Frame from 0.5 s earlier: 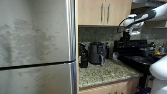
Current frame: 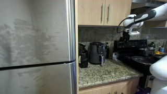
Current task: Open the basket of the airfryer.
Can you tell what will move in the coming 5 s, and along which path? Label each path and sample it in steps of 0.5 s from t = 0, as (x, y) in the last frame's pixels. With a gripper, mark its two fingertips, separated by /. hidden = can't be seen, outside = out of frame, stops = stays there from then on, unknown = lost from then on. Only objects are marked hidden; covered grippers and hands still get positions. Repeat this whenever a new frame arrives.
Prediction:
gripper: (126, 43)/(121, 44) (114, 46)/(110, 47) (115, 50)/(110, 51) (115, 56)/(110, 56) (112, 58)/(107, 57) (112, 58)/(107, 57) (106, 58)/(101, 58) (106, 57)/(101, 57) (105, 57)/(100, 57) (106, 58)/(100, 58) (104, 57)/(99, 57)

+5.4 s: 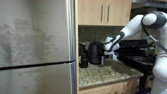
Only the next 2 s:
gripper: (103, 57)/(99, 58) (102, 58)/(100, 58) (104, 60)/(102, 60) (105, 59)/(101, 59) (110, 59)/(104, 58)

